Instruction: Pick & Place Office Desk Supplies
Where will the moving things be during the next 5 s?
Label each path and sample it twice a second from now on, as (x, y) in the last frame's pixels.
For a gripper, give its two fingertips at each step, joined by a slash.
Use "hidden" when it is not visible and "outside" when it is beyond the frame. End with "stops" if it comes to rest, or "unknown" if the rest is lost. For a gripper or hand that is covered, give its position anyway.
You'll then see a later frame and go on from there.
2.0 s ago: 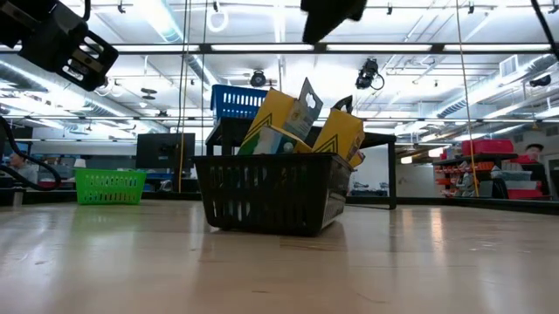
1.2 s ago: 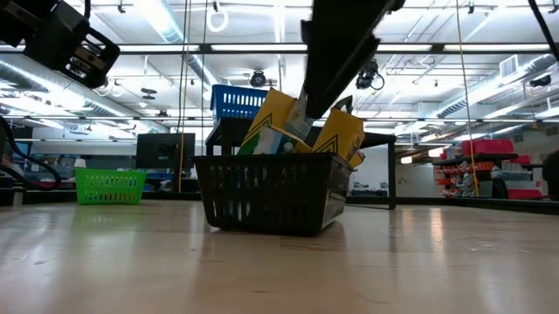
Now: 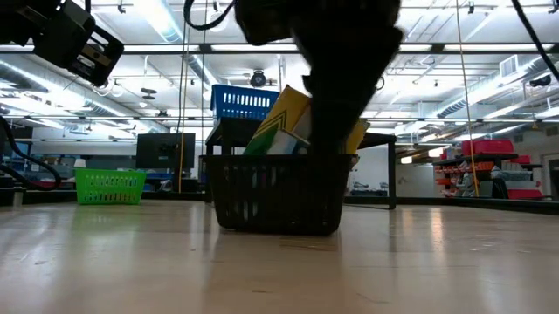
black basket with crayon boxes: (279, 193) (266, 193) (279, 192) (294, 166) (309, 135) (323, 103) (315, 92) (307, 92) (304, 95) (297, 108) (291, 114)
blue plastic basket: (244, 105) (244, 105) (244, 105) (244, 105) (244, 105) (244, 105) (241, 106) (229, 113) stops
robot's left gripper: (82, 34)/(30, 0) (85, 28)/outside (88, 23)/outside (89, 21)/outside (90, 22)/outside (90, 22)/outside (90, 22)/outside (87, 20)/outside (89, 17)/outside (92, 4)/outside outside
robot's right gripper: (325, 158)/(325, 163) (294, 192)/(300, 190) (325, 195)/(325, 194) (369, 149)/(369, 149) (364, 91)/(364, 91) (355, 85)/(355, 85) (339, 78)/(339, 78) (329, 78)/(329, 78) (324, 84)/(324, 84) (316, 100)/(316, 100) (310, 108)/(310, 108)

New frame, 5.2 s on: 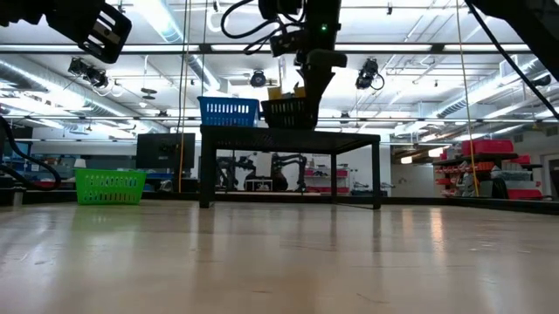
robot's left gripper: outside outside outside outside (167, 59)/(147, 43) (169, 126)/(163, 119) (130, 143)/(131, 144) (104, 163)/(109, 172) (109, 181)/(113, 189) (111, 184)/(111, 185) (107, 186)/(107, 187)
robot's right gripper: (310, 109)/(309, 109) (305, 112)/(305, 111) (307, 113)/(305, 112) (307, 110)/(304, 105) (288, 61)/(287, 57) outside (300, 48)/(289, 48) outside/(219, 4) outside/(221, 1) outside/(222, 0) outside

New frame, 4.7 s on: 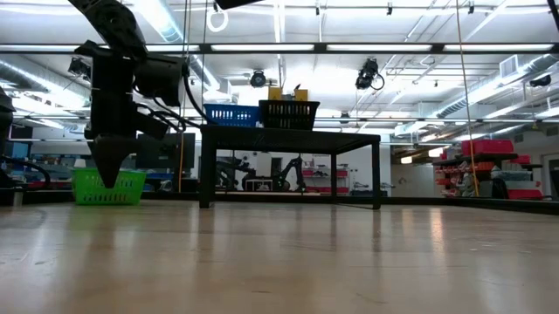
green plastic basket: (108, 187) (119, 175) (159, 145) (187, 180) (214, 186) (230, 189) (230, 189) (230, 189) (237, 189) (264, 173) (312, 130)
robot's left gripper: (110, 186)/(111, 186) (116, 175)/(116, 175) (147, 117)/(146, 116) (181, 171)/(180, 171) (220, 146)/(211, 145) (213, 90)/(186, 89) (149, 6)/outside (134, 16)/outside stops
robot's right gripper: outside outside outside/(274, 19) (324, 22)/(309, 48) (332, 33)/(318, 57) (275, 48)/(273, 69) (236, 119)/(238, 129) (229, 160)/(232, 165) (233, 193)/(236, 192) (268, 192)/(268, 192) (328, 147)/(328, 147)

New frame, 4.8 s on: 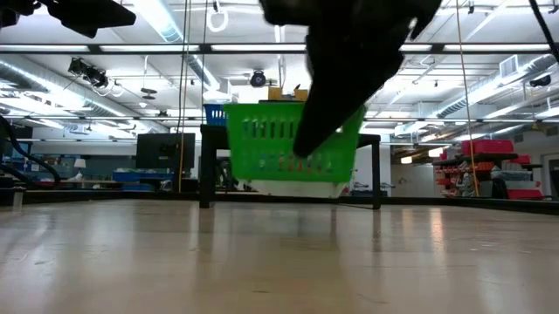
green plastic basket: (294, 149) (337, 102) (316, 55) (252, 9) (207, 5) (210, 19) (275, 44) (341, 70) (366, 87) (365, 99) (364, 111)
robot's right gripper: (298, 152)/(298, 152) (351, 109)/(351, 109) (357, 71)/(357, 71) outside outside (216, 24)/(216, 24) (322, 76)/(322, 76) (356, 81)/(356, 81) (381, 95)/(381, 95) (382, 93)/(382, 93) (372, 113)/(372, 113)

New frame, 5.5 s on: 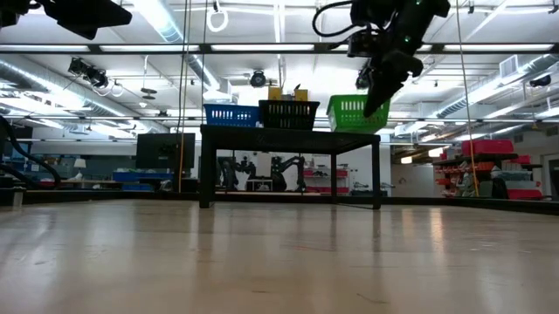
green plastic basket: (359, 113) (352, 114) (346, 119) stops
robot's left gripper: (130, 16)/outside (131, 17)/outside (132, 18)/outside (132, 18)/outside (132, 17)/outside outside outside outside outside outside (125, 32)/(99, 13)
robot's right gripper: (365, 116)/(365, 116) (360, 116)/(360, 116) (352, 126)/(352, 126) (353, 128)/(350, 128) (346, 124)/(342, 124) (325, 72)/(326, 76) outside outside outside outside (463, 38)/(428, 52)

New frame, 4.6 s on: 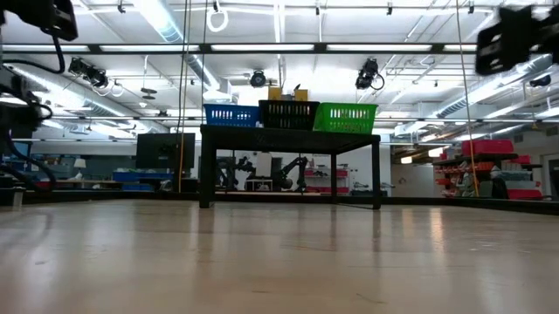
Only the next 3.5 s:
robot's left gripper: outside (127, 30)/(103, 11) (128, 32)/(110, 14) (129, 19)/(114, 3) (134, 35)/(127, 22) stops
robot's right gripper: outside/(506, 0) (465, 25)/(430, 39) (499, 30)/(459, 48) (497, 47)/(459, 64) (498, 52)/(460, 65) stops

